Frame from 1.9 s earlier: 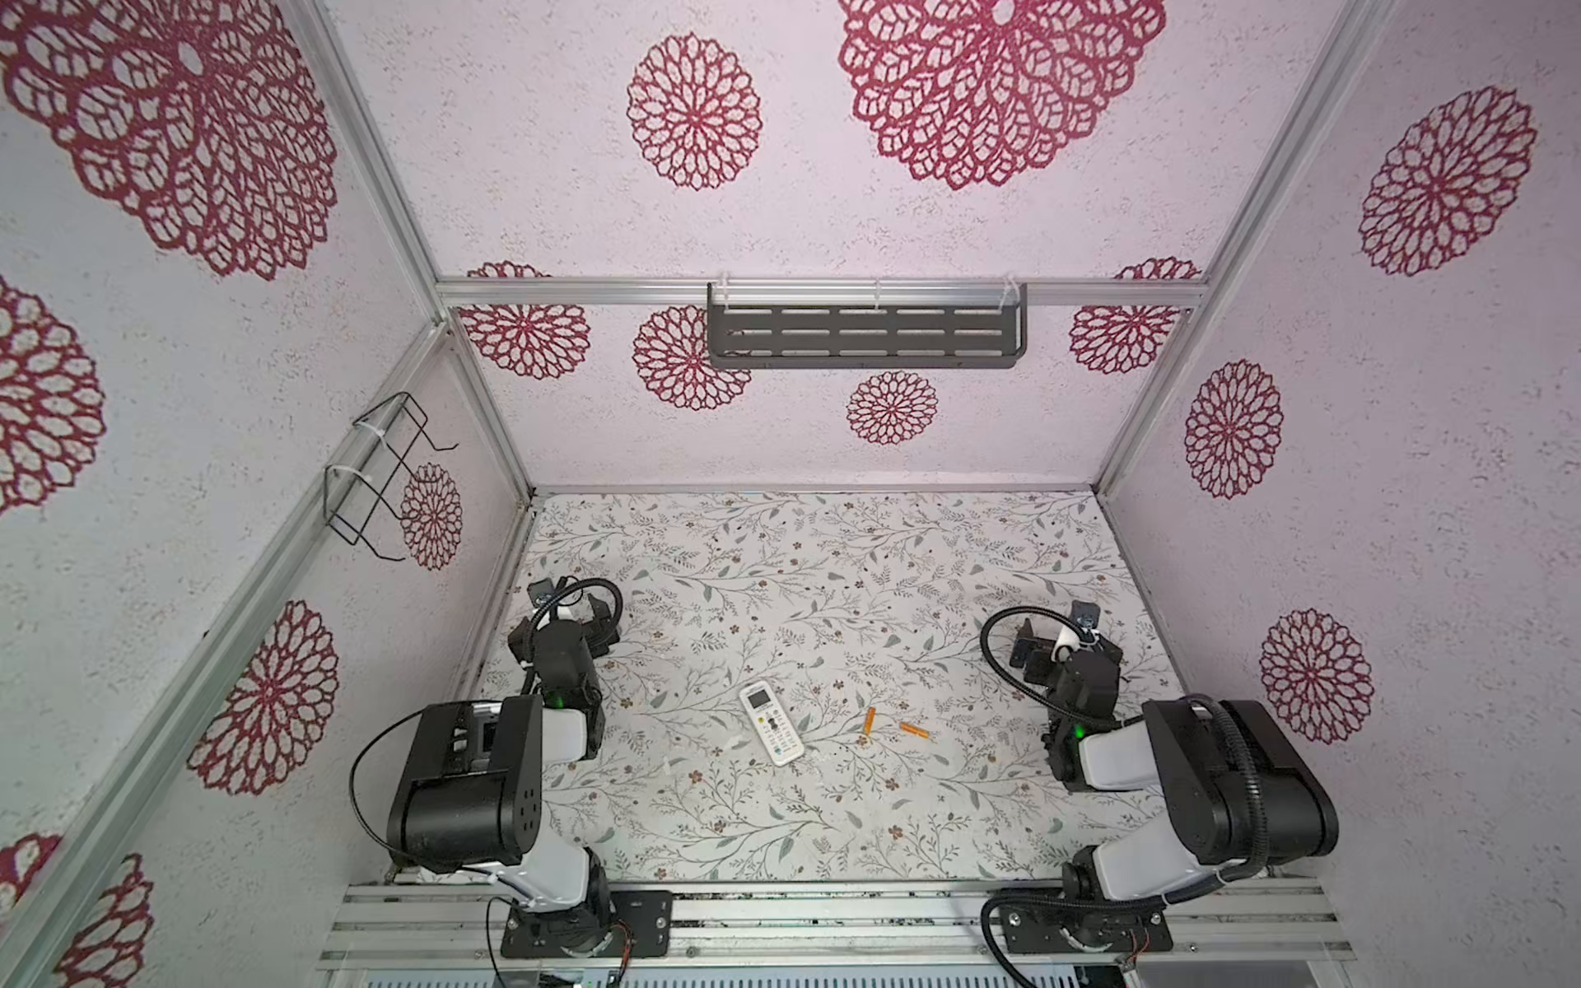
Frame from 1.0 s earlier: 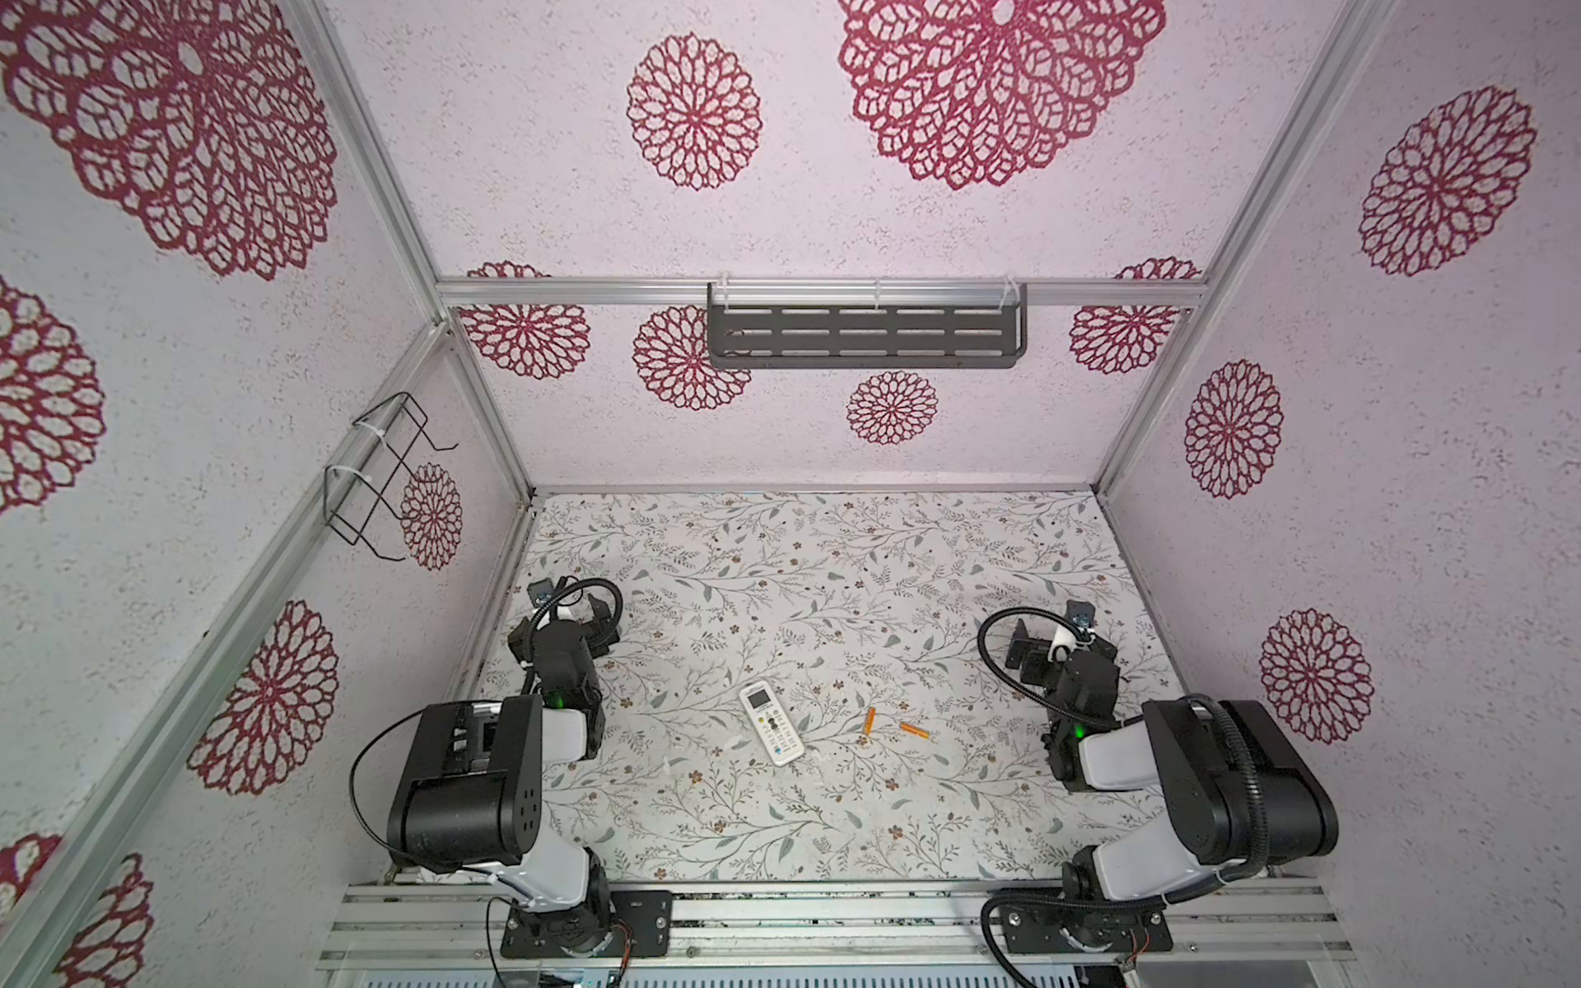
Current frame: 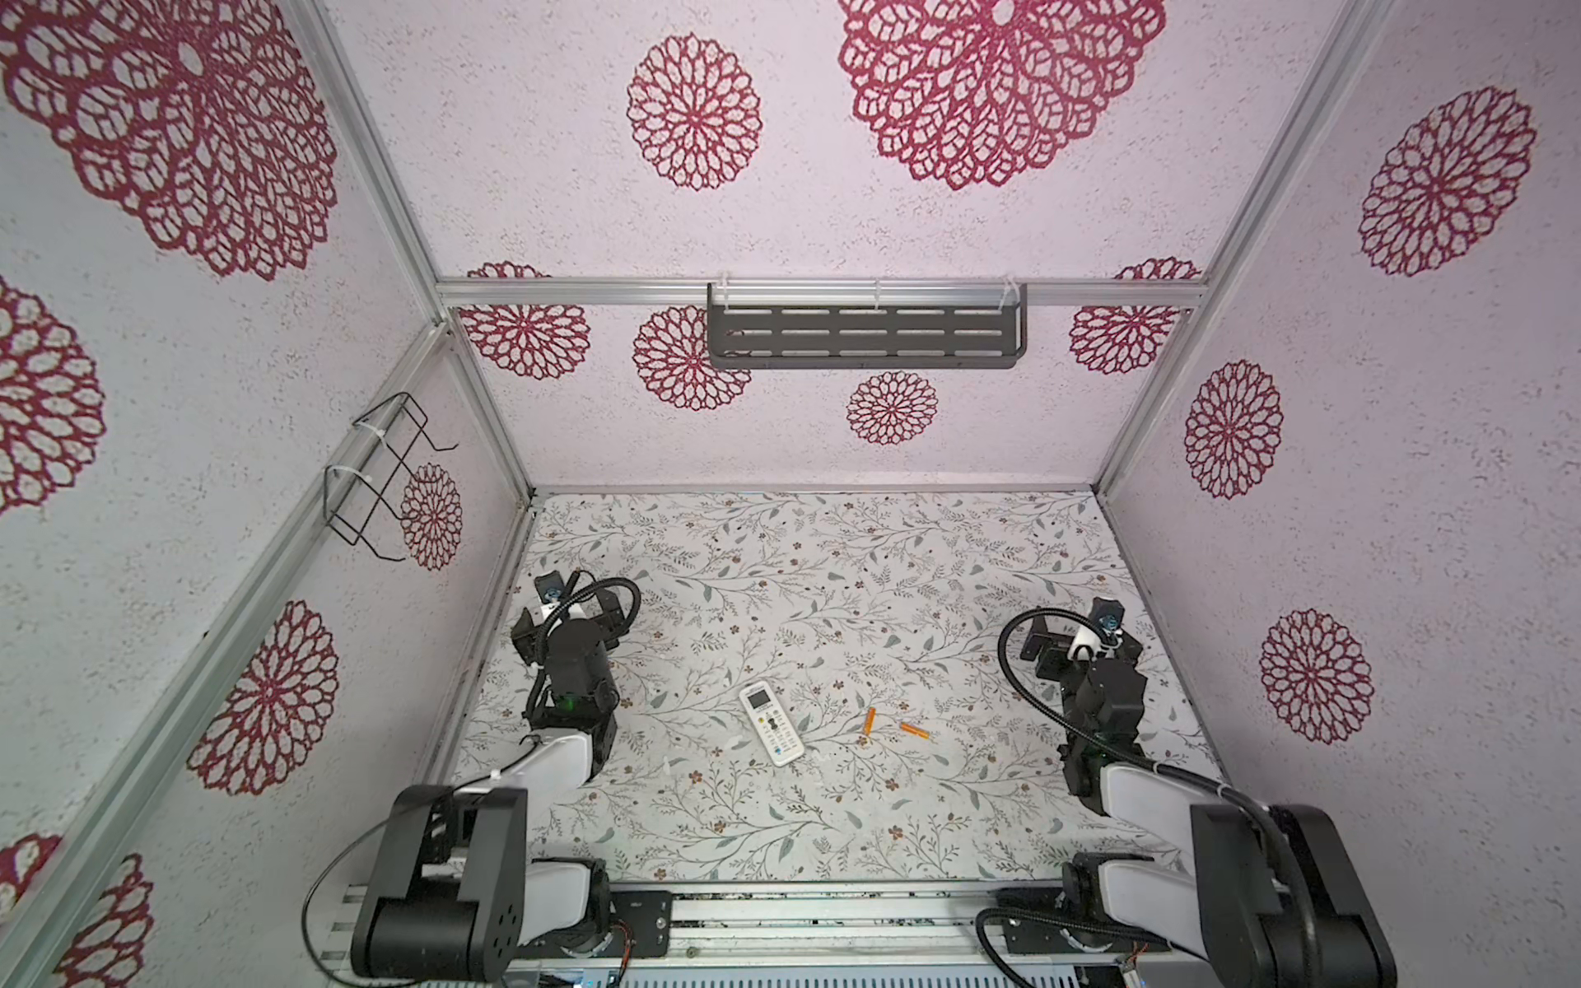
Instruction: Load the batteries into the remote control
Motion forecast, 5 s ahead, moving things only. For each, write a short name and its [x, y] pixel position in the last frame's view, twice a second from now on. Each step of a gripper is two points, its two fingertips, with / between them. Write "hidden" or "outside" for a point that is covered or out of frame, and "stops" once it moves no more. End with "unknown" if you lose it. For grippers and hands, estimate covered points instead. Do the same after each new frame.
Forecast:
robot's left gripper: [526, 611]/[591, 586] [595, 619]/[658, 594] [657, 670]/[716, 644] [702, 693]/[761, 669] [728, 698]/[782, 676] [735, 702]/[781, 683] [743, 702]/[781, 685] [750, 696]/[784, 681] [753, 698]/[788, 685] [755, 697]/[785, 686] [753, 668]/[785, 658]
robot's right gripper: [1039, 609]/[1107, 620] [986, 600]/[1052, 603] [897, 670]/[957, 654] [874, 694]/[932, 672] [880, 696]/[939, 676] [881, 697]/[941, 677] [882, 695]/[941, 675] [885, 695]/[944, 676] [886, 691]/[946, 672] [888, 692]/[948, 673] [870, 701]/[924, 677]

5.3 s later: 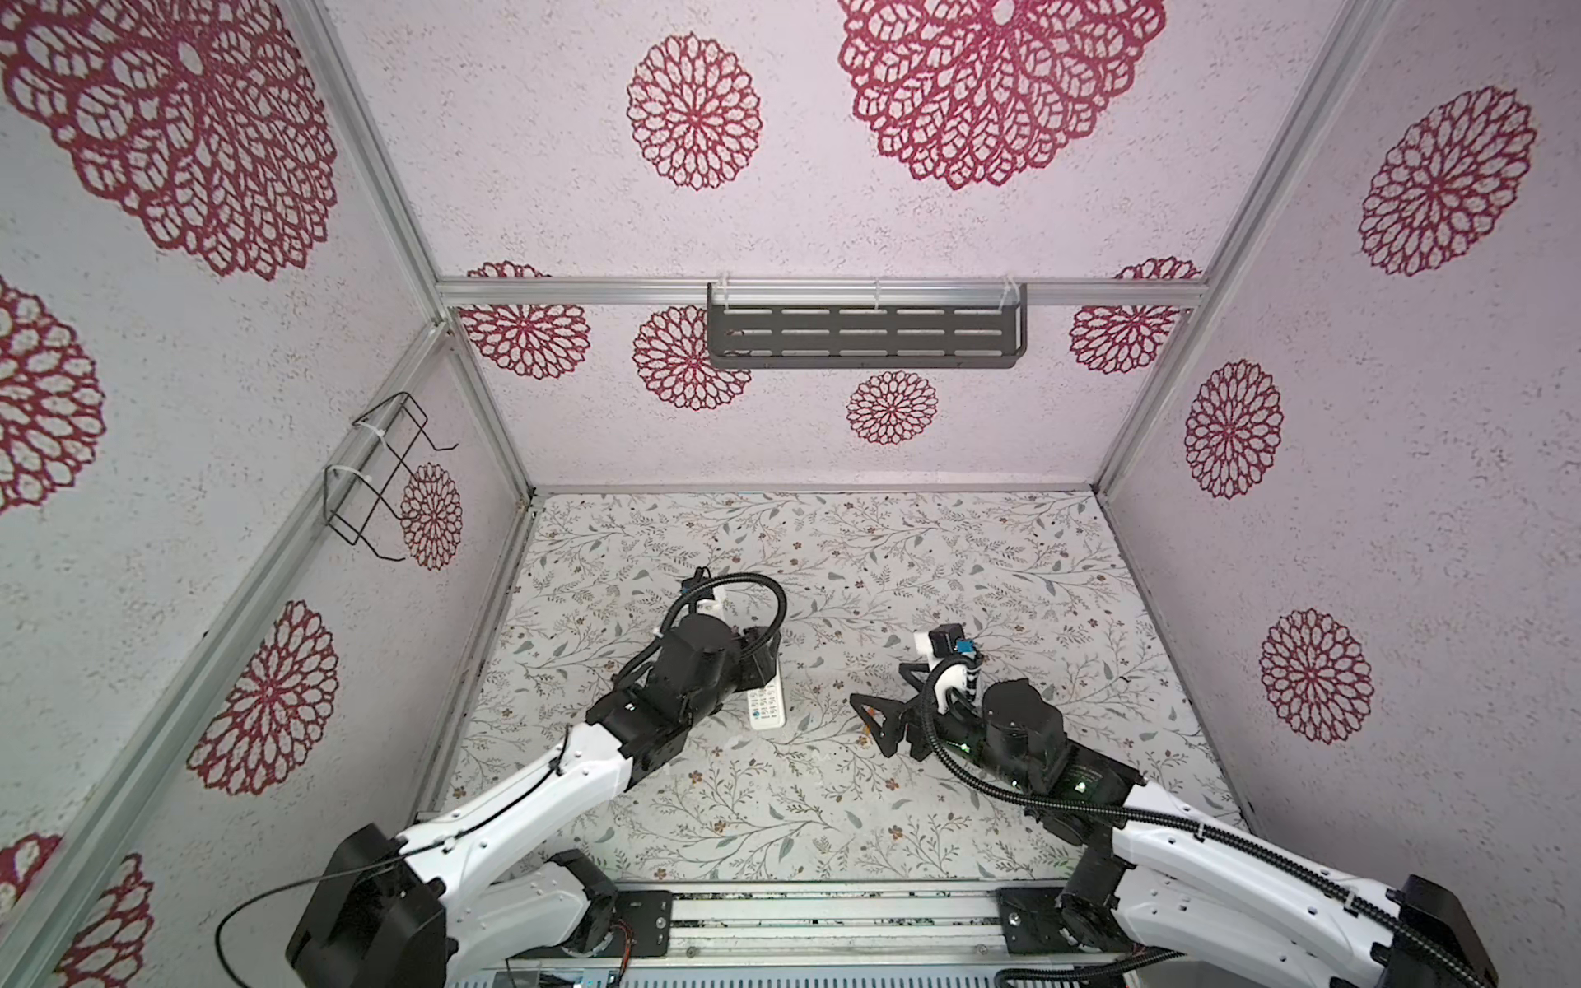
white remote control: [763, 682] [773, 669] [786, 673] [792, 678] [795, 678] [795, 679] [796, 678] [800, 669] [805, 660] stops
robot's left gripper: [745, 640]/[775, 632] [767, 618]/[789, 622] [787, 616]/[801, 631] [794, 619]/[804, 638] [799, 621]/[806, 642] [800, 623]/[805, 644] [800, 623]/[804, 645] [797, 618]/[805, 646] [774, 618]/[802, 641] [785, 627]/[812, 640] [786, 624]/[810, 631]
robot's right gripper: [850, 700]/[895, 671] [823, 709]/[847, 666] [811, 714]/[820, 667] [793, 729]/[796, 677] [777, 732]/[777, 685] [776, 738]/[772, 695] [776, 733]/[772, 700] [778, 730]/[776, 701] [787, 704]/[801, 679] [785, 687]/[807, 666] [783, 688]/[807, 668]

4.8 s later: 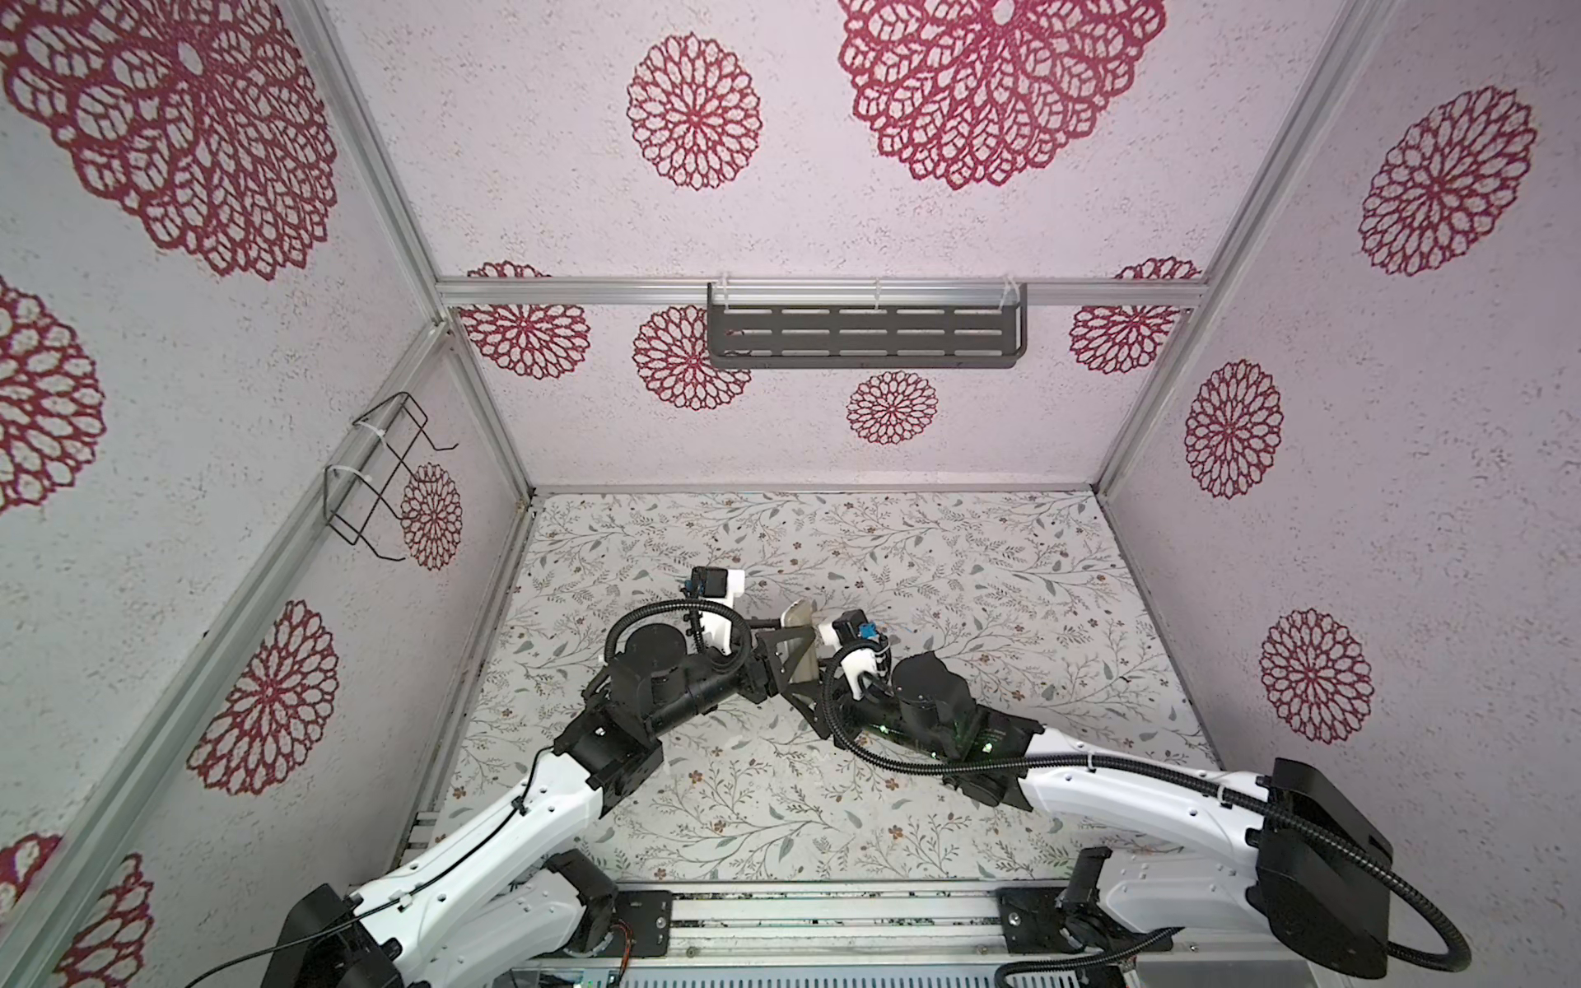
white remote control: [800, 655] [803, 655] [801, 655] [798, 655] [798, 655] [794, 656] [775, 663] [768, 683] [771, 707] [771, 716] [771, 726]
robot's left gripper: [787, 625]/[813, 633] [788, 625]/[812, 630] [793, 619]/[815, 623] [796, 621]/[810, 623] [796, 621]/[808, 623] [789, 622]/[801, 623] [769, 632]/[780, 632] [765, 652]/[774, 652] [771, 674]/[780, 674] [774, 688]/[782, 687] [775, 691]/[783, 689]
robot's right gripper: [783, 689]/[805, 668] [787, 688]/[812, 669] [785, 685]/[810, 665] [787, 686]/[813, 667] [788, 686]/[813, 667] [780, 694]/[813, 665] [793, 706]/[823, 668] [785, 754]/[800, 712] [789, 758]/[799, 725] [787, 760]/[794, 732] [783, 768]/[790, 737]

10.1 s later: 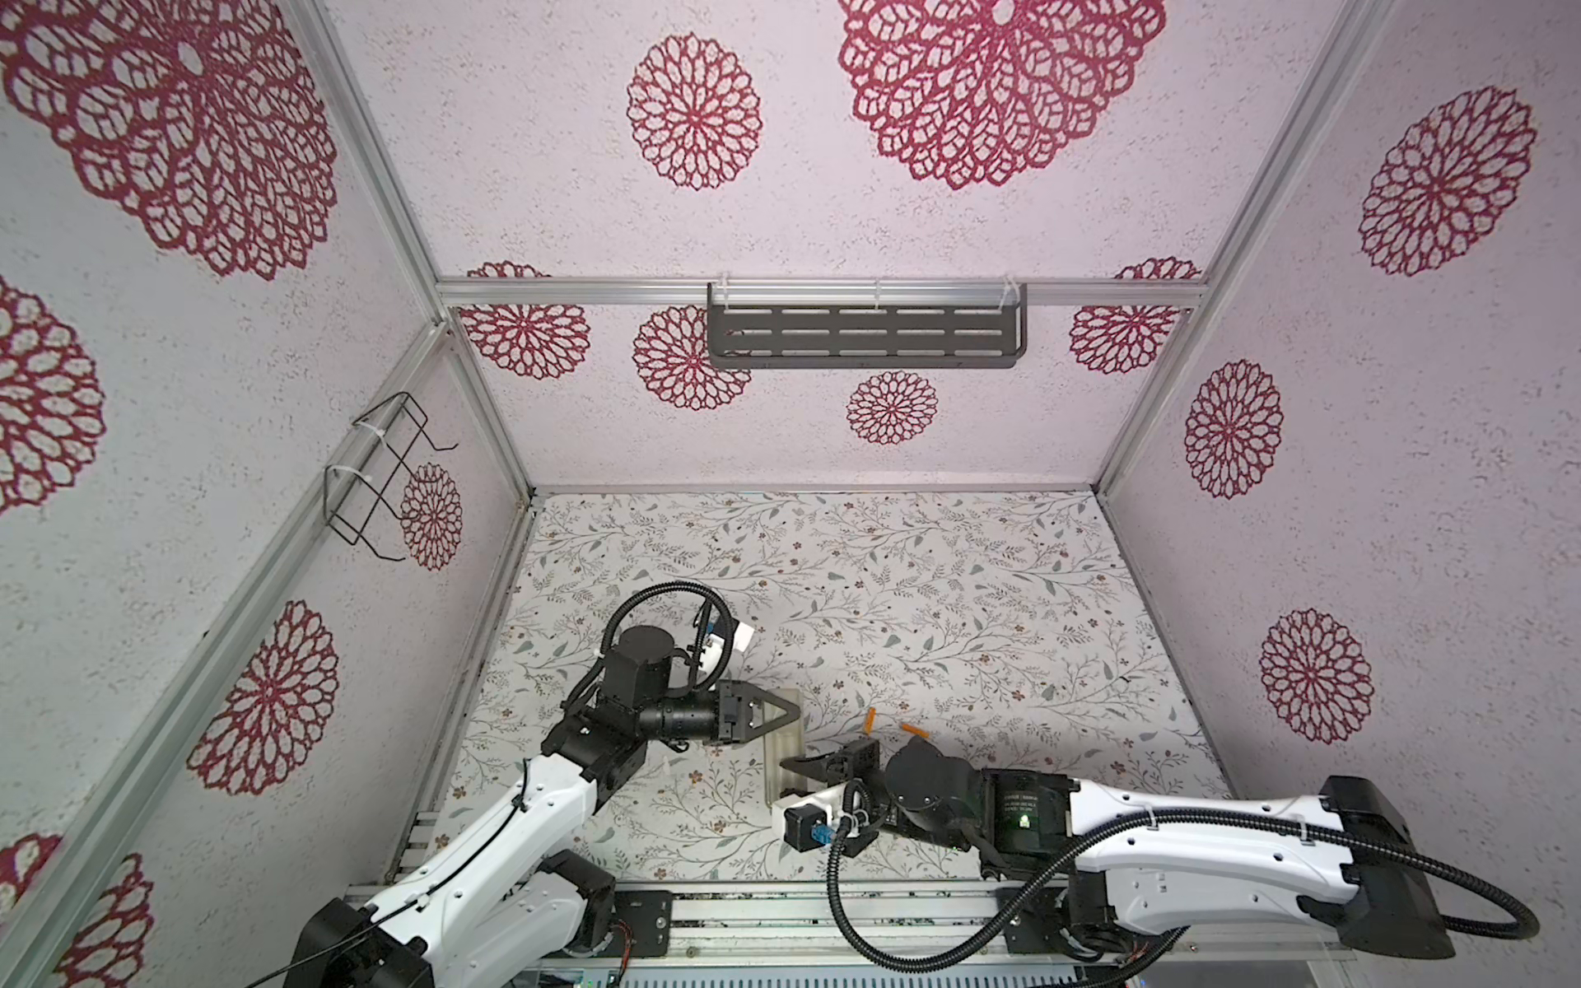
robot's right gripper: [783, 794]/[783, 765] [785, 795]/[785, 768] [786, 785]/[786, 762] [787, 779]/[787, 758] [787, 762]/[789, 742] [789, 786]/[789, 763] [789, 797]/[787, 774] [787, 788]/[787, 768] stops

